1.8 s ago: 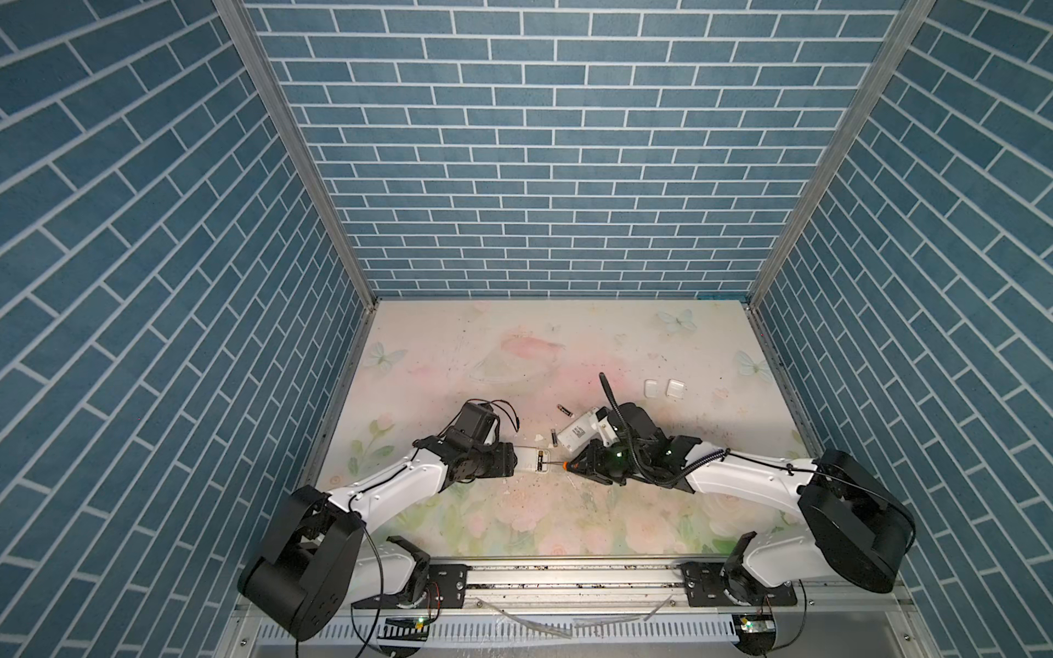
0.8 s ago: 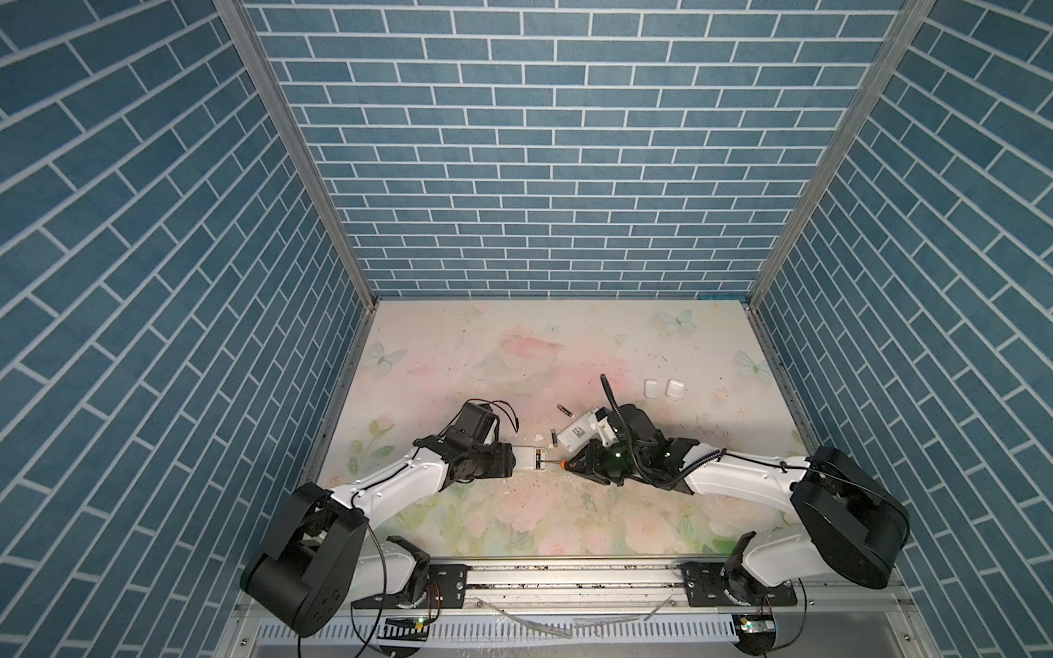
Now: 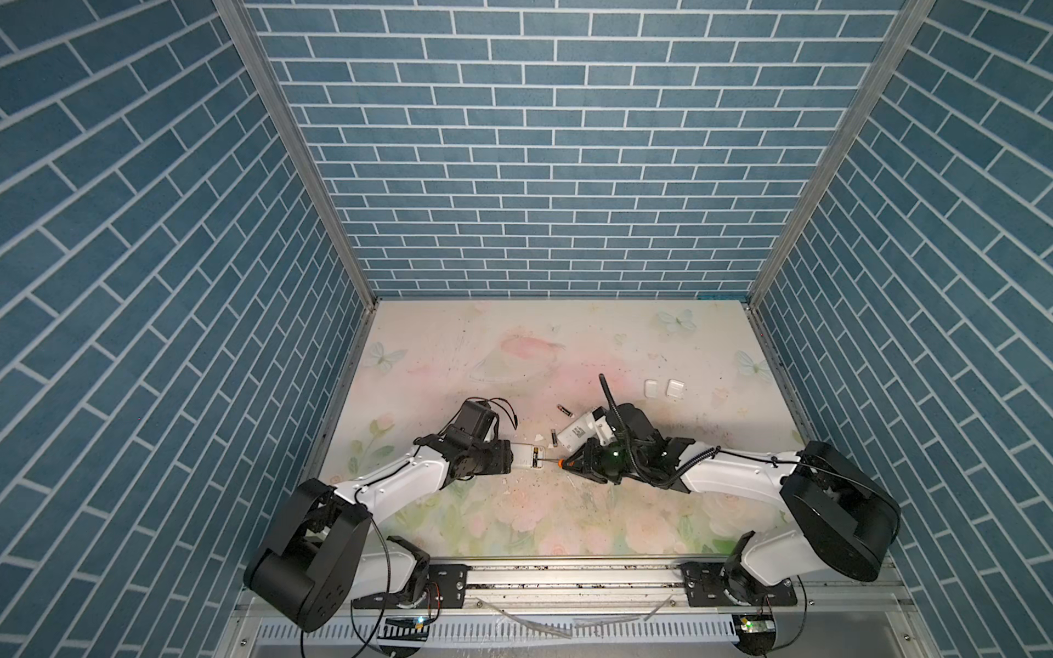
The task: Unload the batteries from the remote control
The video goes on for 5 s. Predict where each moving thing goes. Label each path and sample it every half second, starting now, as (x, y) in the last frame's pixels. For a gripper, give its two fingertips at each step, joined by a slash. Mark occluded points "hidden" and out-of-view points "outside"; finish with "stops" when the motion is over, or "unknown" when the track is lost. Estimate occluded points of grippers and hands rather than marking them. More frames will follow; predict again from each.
small black battery: (535, 457) (535, 456) (534, 456) (533, 453) (542, 435) stops
orange and black screwdriver: (563, 464) (561, 464) (560, 464) (559, 462) (557, 453) (564, 438) (583, 419) (627, 400) (639, 401) (631, 404) (628, 403)
robot's left gripper: (487, 461)/(513, 459) (487, 457)/(513, 455) (486, 457)/(513, 455) (486, 458)/(512, 456) (487, 458)/(513, 457) (485, 460)/(515, 458) (478, 456)/(511, 454) (473, 429)/(513, 428) stops
robot's right gripper: (563, 468)/(568, 470) (561, 467)/(566, 470) (559, 467)/(564, 470) (561, 464)/(565, 467) (561, 455)/(565, 458) (558, 450)/(562, 453) (575, 423)/(580, 425) (623, 401)/(629, 403) (635, 402)/(641, 404) (625, 407)/(631, 408) (620, 404)/(626, 405)

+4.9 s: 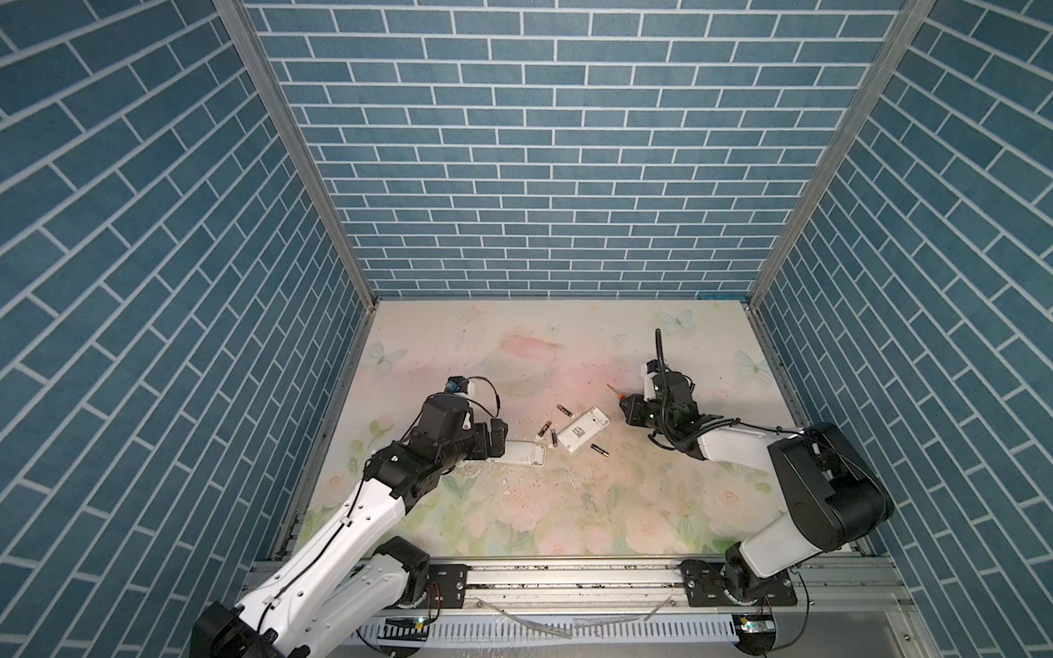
robot's left gripper: (466, 428)/(506, 428) (464, 433)/(505, 432) (463, 436)/(504, 434) (462, 437)/(503, 435) (459, 435)/(500, 433) (445, 431)/(488, 427) (420, 400)/(467, 398) (388, 397)/(433, 389) (391, 397)/(433, 391) (401, 393)/(442, 389) (407, 386)/(447, 384)
robot's right gripper: (620, 404)/(626, 405) (618, 405)/(624, 406) (615, 415)/(622, 416) (613, 416)/(623, 417) (611, 415)/(625, 417) (614, 401)/(636, 404) (651, 377)/(679, 380) (687, 385)/(732, 391) (709, 385)/(757, 396) stops

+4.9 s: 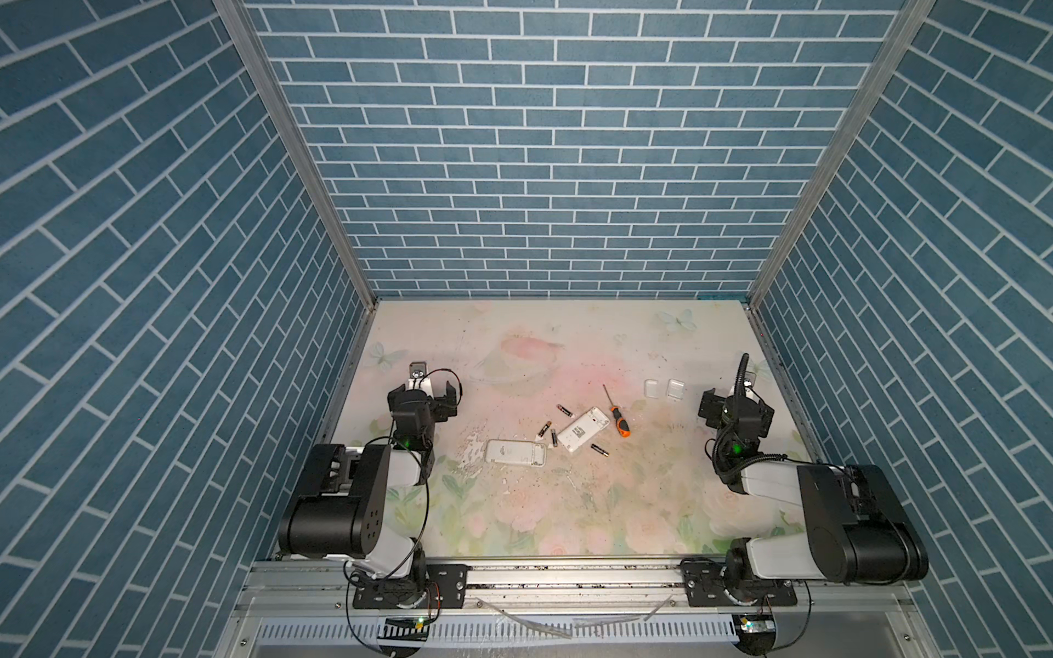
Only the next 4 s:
robot's left gripper: (406, 386)/(447, 384) (408, 387)/(448, 385) (408, 387)/(448, 386) (408, 387)/(448, 386) (408, 387)/(448, 386) (408, 387)/(448, 385) (409, 387)/(449, 386) (404, 407)/(444, 404) (410, 383)/(450, 383)

